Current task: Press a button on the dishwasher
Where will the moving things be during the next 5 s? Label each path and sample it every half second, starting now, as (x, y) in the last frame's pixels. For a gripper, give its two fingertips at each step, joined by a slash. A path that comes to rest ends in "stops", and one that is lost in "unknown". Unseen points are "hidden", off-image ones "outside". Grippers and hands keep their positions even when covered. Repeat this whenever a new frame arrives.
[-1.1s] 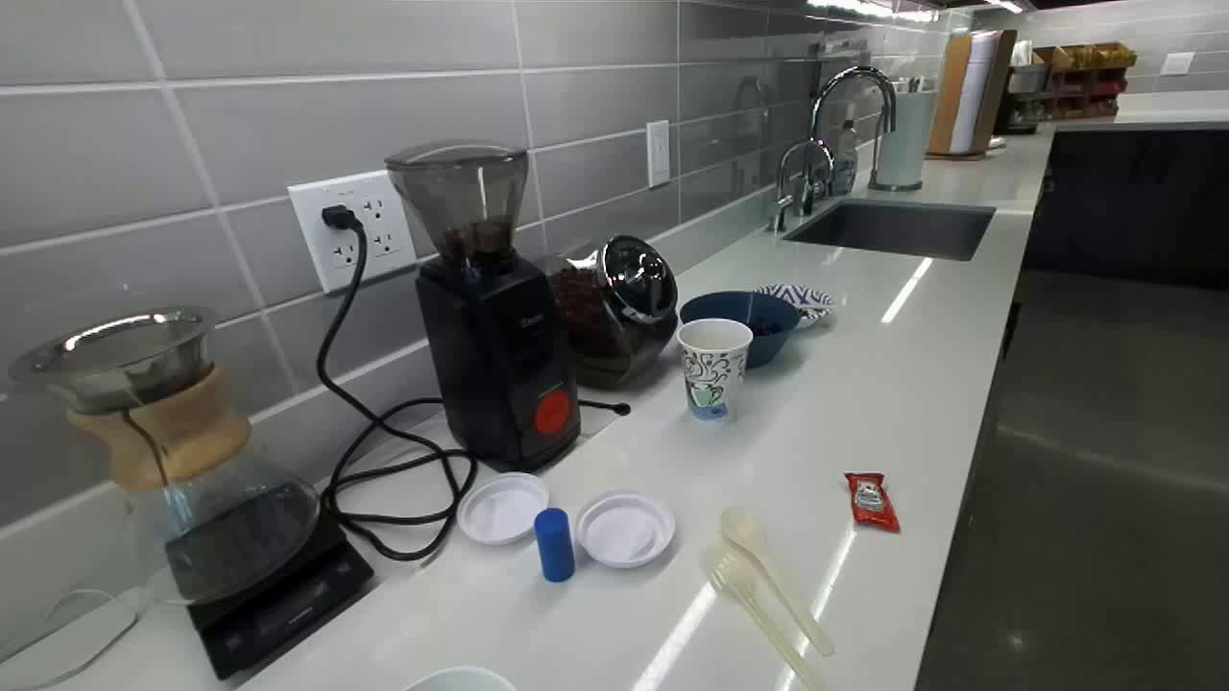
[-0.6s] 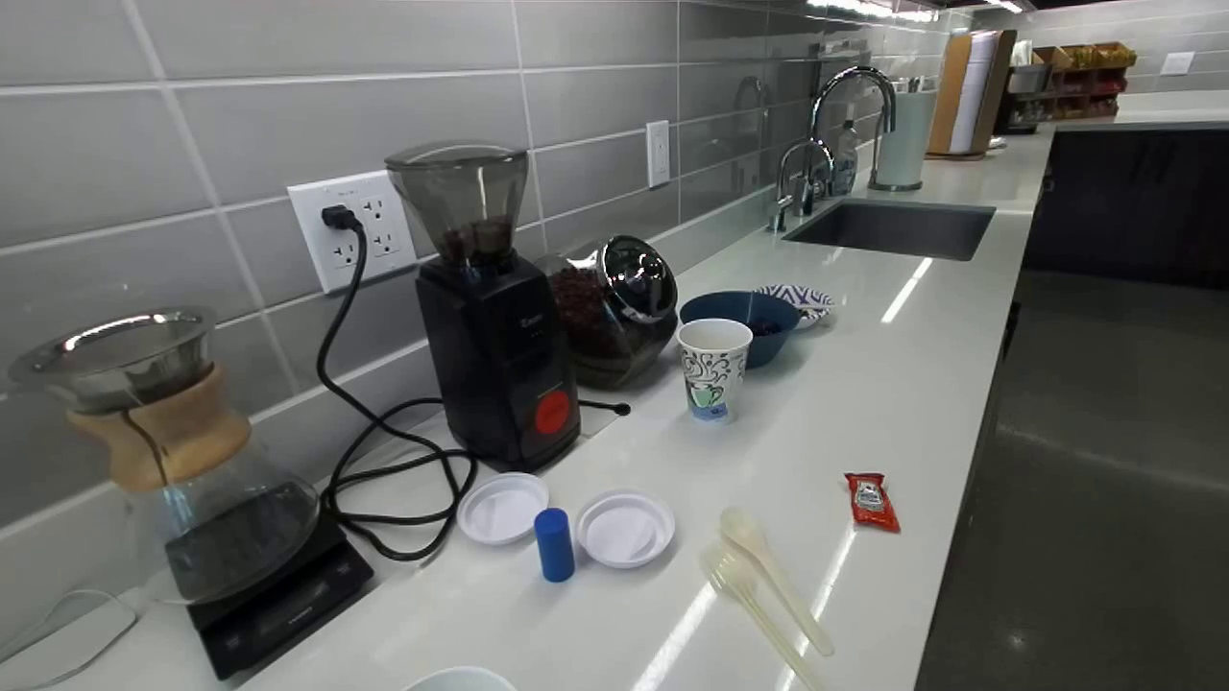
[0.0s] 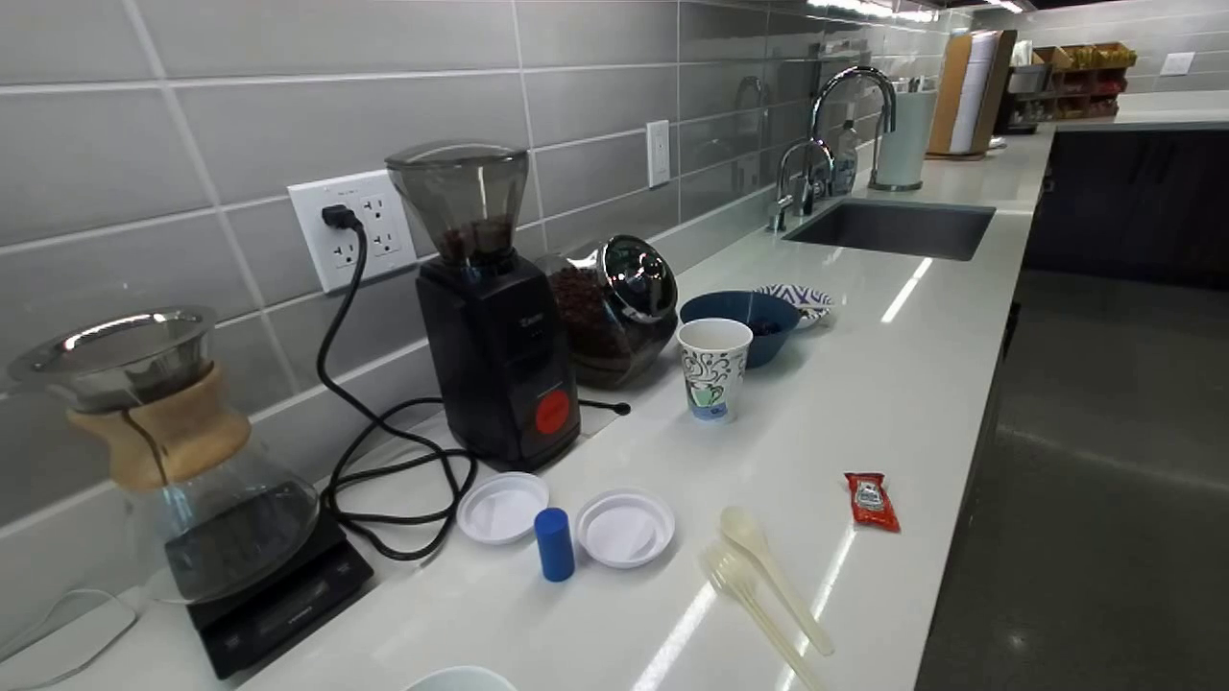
gripper: outside outside (1151, 567)/(1151, 567) (1097, 566)/(1097, 566) (1075, 563)/(1075, 563) (1015, 554)/(1015, 554) (1002, 542)/(1001, 542) (994, 541)/(994, 541) (982, 536)/(982, 536) stops

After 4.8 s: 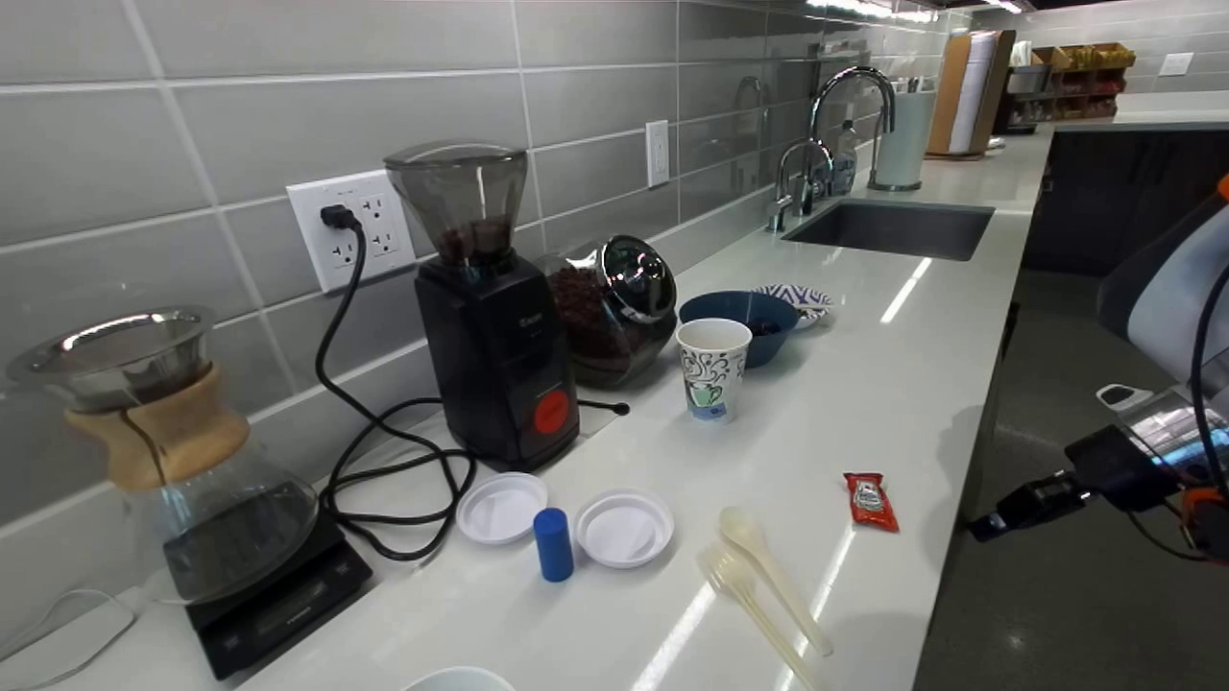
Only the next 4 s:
gripper: (977, 536)/(976, 536) (976, 534)/(975, 534) (978, 531)/(978, 532) (1046, 513)/(1046, 513) (1164, 481)/(1164, 481) (1194, 383)/(1173, 384) outside outside unknown

